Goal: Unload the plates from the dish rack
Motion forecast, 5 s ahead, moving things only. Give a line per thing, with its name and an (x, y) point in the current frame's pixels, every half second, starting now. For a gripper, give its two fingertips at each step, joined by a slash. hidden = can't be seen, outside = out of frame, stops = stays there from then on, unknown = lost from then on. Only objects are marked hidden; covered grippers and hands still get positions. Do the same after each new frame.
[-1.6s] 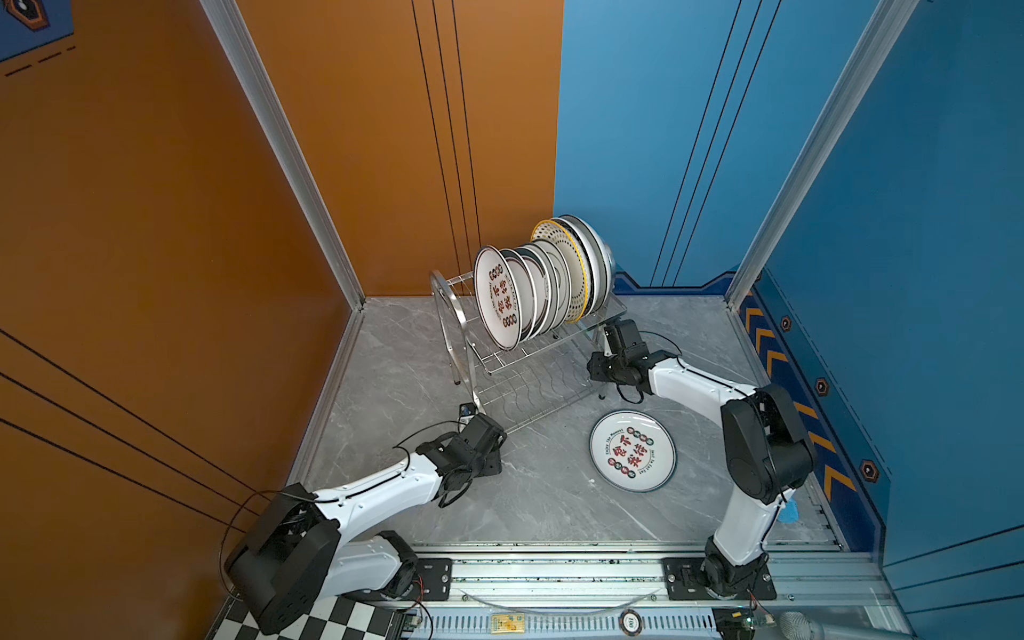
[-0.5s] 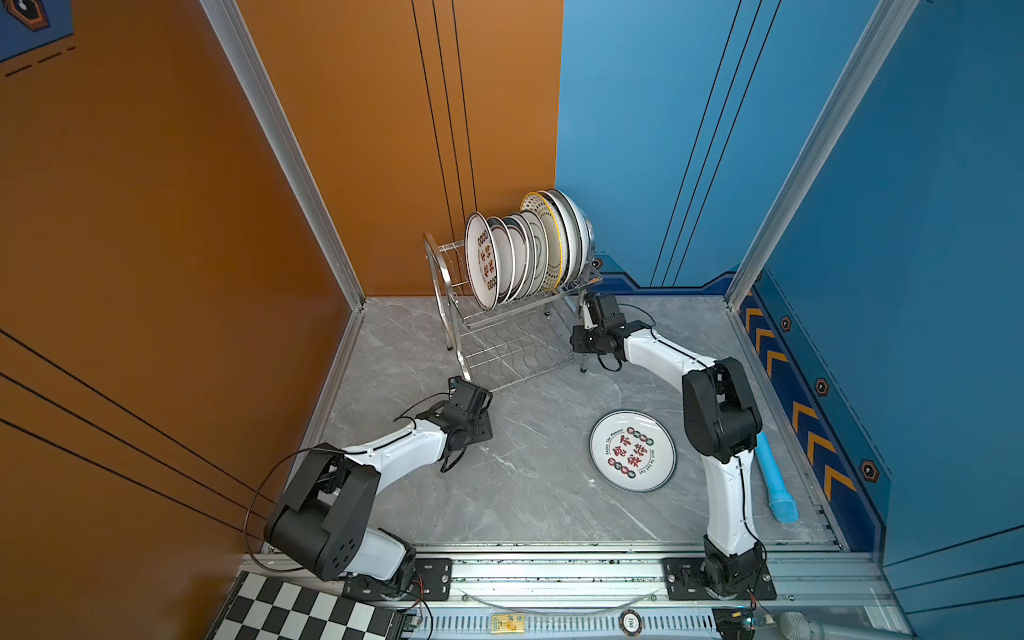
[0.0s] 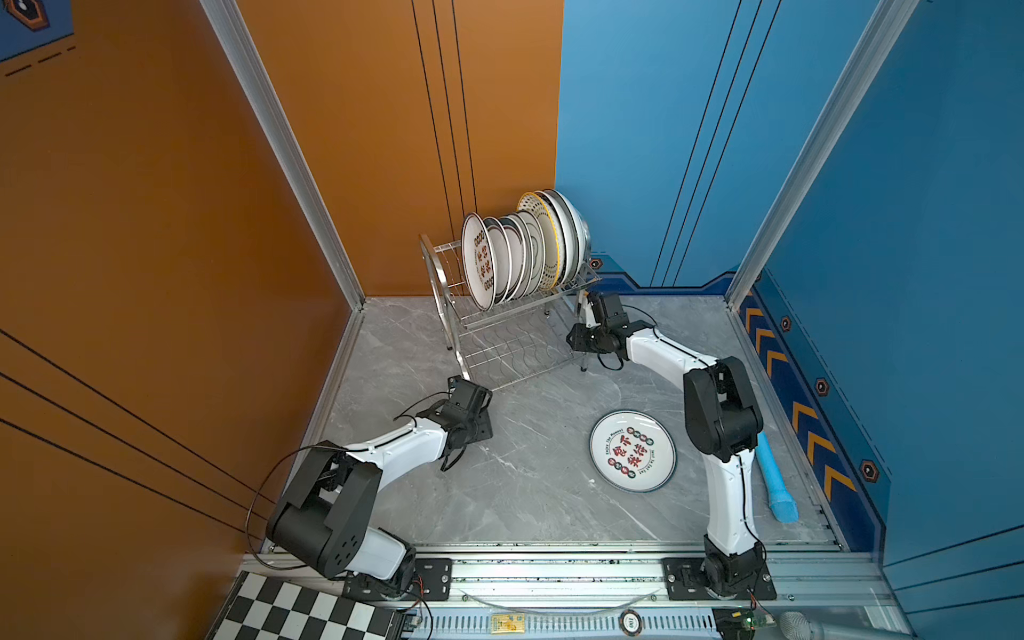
robot's left gripper: (464, 426)/(487, 420) (457, 416)/(485, 408) (433, 424)/(470, 411) (432, 434)/(468, 419) (439, 438)/(474, 423) (438, 441)/(472, 426) (436, 445)/(471, 430) (430, 448)/(466, 432) (423, 451)/(458, 429) (421, 442)/(457, 420) (418, 439)/(455, 419)
robot's right gripper: (569, 339)/(581, 340) (567, 346)/(592, 350) (595, 330)/(634, 336) (520, 331)/(564, 317) (465, 291)/(508, 282) (453, 284)/(494, 277) (461, 270)/(496, 266) (474, 277)/(497, 273) (484, 276)/(498, 274) stops

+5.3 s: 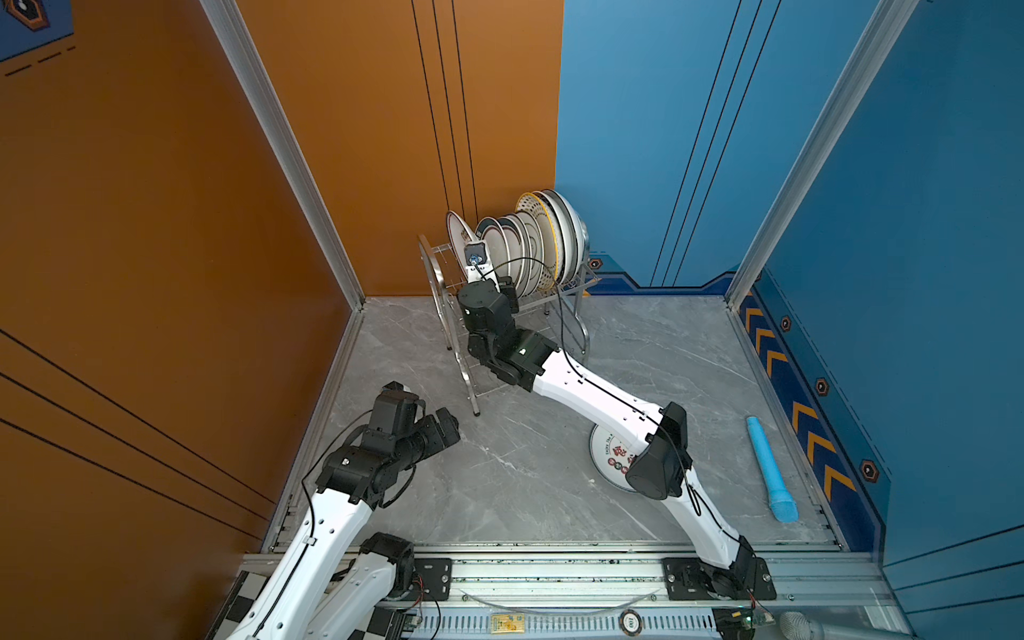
white plate with red characters: (466, 256) (458, 233) (491, 196) (624, 244) (683, 328) (626, 388) (598, 395) (588, 395) (587, 390) (598, 395) (616, 424)
robot's left gripper: (421, 440)/(457, 421) (418, 439)/(454, 419) (421, 437)/(458, 421) (433, 437)/(469, 424) (470, 441)/(507, 437) (505, 436)/(539, 433) (532, 431)/(560, 428) (546, 411)/(562, 407) (560, 407)/(564, 405) (570, 406)/(572, 405) (583, 434)/(585, 433)
robot's right gripper: (488, 267)/(491, 267) (482, 252)/(484, 251) (507, 222)/(510, 221) (661, 264)/(664, 264) (704, 355)/(706, 356) (649, 400)/(651, 401) (623, 407)/(624, 408) (613, 407)/(613, 408) (611, 404)/(612, 405) (609, 400)/(616, 412) (661, 392)/(682, 413)

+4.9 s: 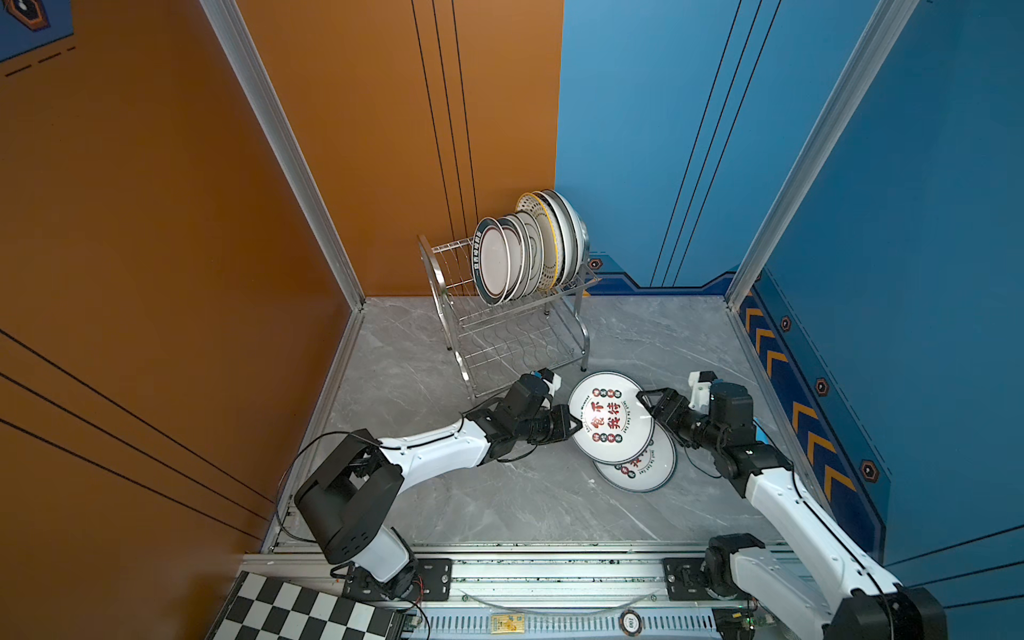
white plate with red characters: (611, 418) (628, 440) (631, 444) stops
robot's left gripper: (580, 423)/(582, 423) (597, 444)/(598, 443) (604, 447)/(606, 446) (602, 450)/(605, 449) (597, 451)/(608, 450) (588, 453)/(607, 453) (558, 439)/(591, 443) (499, 417)/(540, 417) (459, 422)/(501, 414) (440, 426)/(482, 415) (434, 430)/(476, 418)
robot's right gripper: (639, 397)/(656, 415) (692, 406)/(719, 433) (700, 405)/(730, 435) (702, 406)/(731, 437) (701, 406)/(731, 437) (703, 406)/(732, 437) (695, 405)/(725, 434) (612, 336)/(654, 333) (519, 293)/(565, 282) (480, 279)/(523, 269) (468, 274)/(511, 267)

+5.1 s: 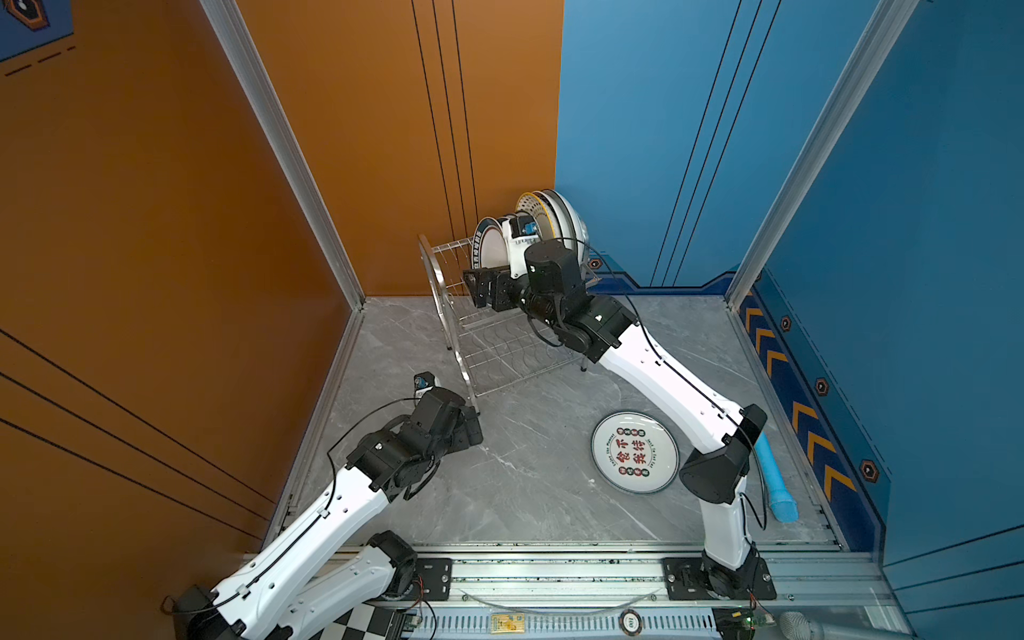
white plate with dark green rim: (491, 261) (488, 260) (484, 259) (480, 259) (472, 259) (463, 250) (453, 240) (462, 228) (541, 227) (683, 278) (709, 360)
robot's left gripper: (434, 429)/(476, 418) (432, 432)/(474, 420) (431, 434)/(472, 421) (425, 437)/(465, 422) (425, 440)/(464, 423) (424, 440)/(463, 423) (423, 441)/(463, 424) (427, 442)/(466, 426) (431, 434)/(470, 421) (457, 430)/(497, 423) (494, 424)/(531, 423)
robot's right gripper: (468, 273)/(511, 266) (471, 272)/(507, 266) (487, 268)/(504, 265) (485, 268)/(497, 266) (491, 266)/(495, 265) (489, 263)/(492, 263) (465, 263)/(466, 262) (480, 239)/(482, 239) (562, 240)/(564, 239) (702, 306)/(704, 306) (749, 388)/(750, 388)

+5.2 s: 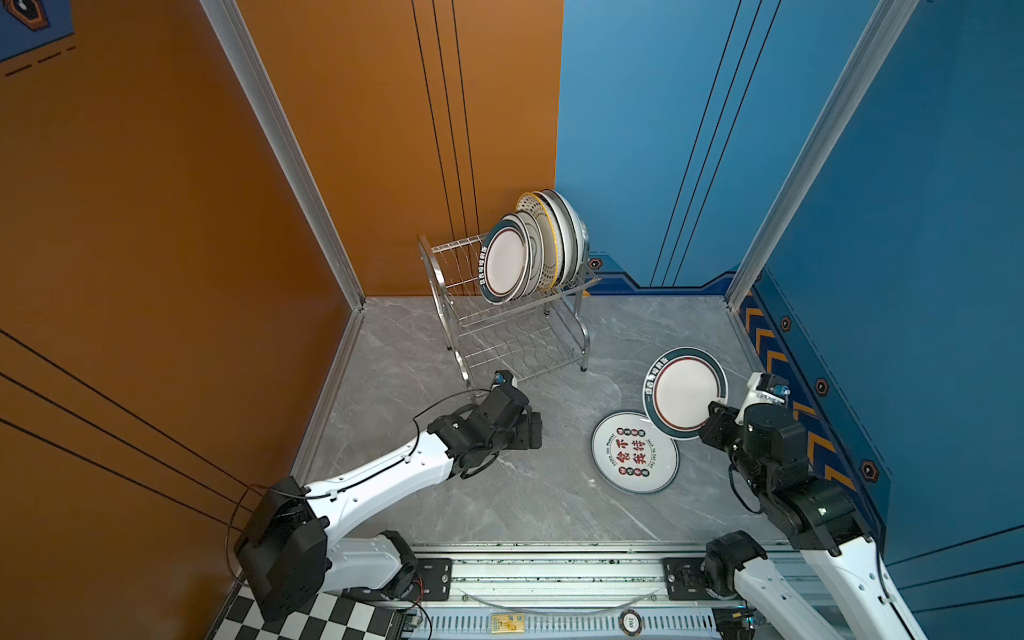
white plate with dark green rim: (685, 394) (654, 397) (623, 400) (592, 403) (595, 404) (603, 416) (611, 438) (616, 443) (621, 448) (630, 451) (635, 452)
robot's left gripper: (506, 424)/(542, 424) (536, 418)/(569, 419) (547, 408)/(571, 406) (564, 407)/(574, 406) (571, 405)/(574, 404) (580, 415)/(581, 415) (588, 434)/(590, 434) (602, 442)/(603, 442) (597, 443)/(602, 442) (590, 449)/(602, 450) (584, 447)/(604, 450)
robot's right gripper: (713, 406)/(715, 406) (655, 420)/(656, 420) (631, 415)/(631, 415) (619, 412)/(620, 413) (614, 409)/(619, 418) (625, 404)/(637, 423) (656, 399)/(679, 422) (667, 405)/(696, 430) stops

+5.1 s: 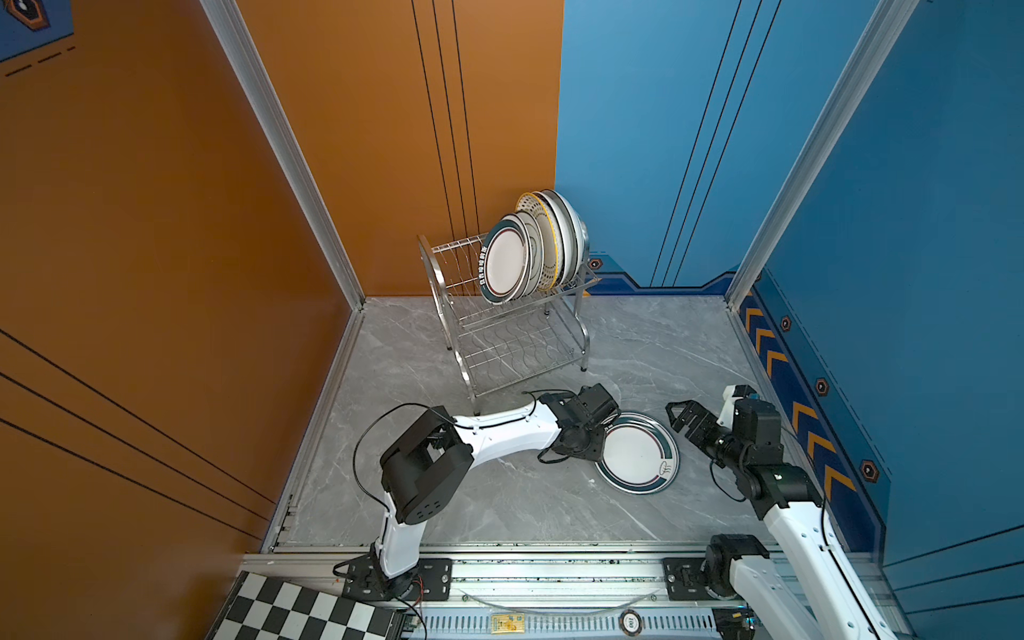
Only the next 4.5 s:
robot's left gripper: (578, 445)/(601, 449) (539, 416)/(574, 422) (477, 427)/(518, 425) (444, 439)/(484, 428) (439, 440)/(479, 429) stops
robot's right gripper: (670, 408)/(700, 431) (613, 370)/(654, 368) (526, 308)/(572, 304) (488, 285)/(533, 289) (479, 281)/(523, 288) (479, 281)/(520, 289) (481, 275)/(518, 283) (484, 272)/(511, 277) (495, 274)/(508, 276) (500, 273)/(506, 273)

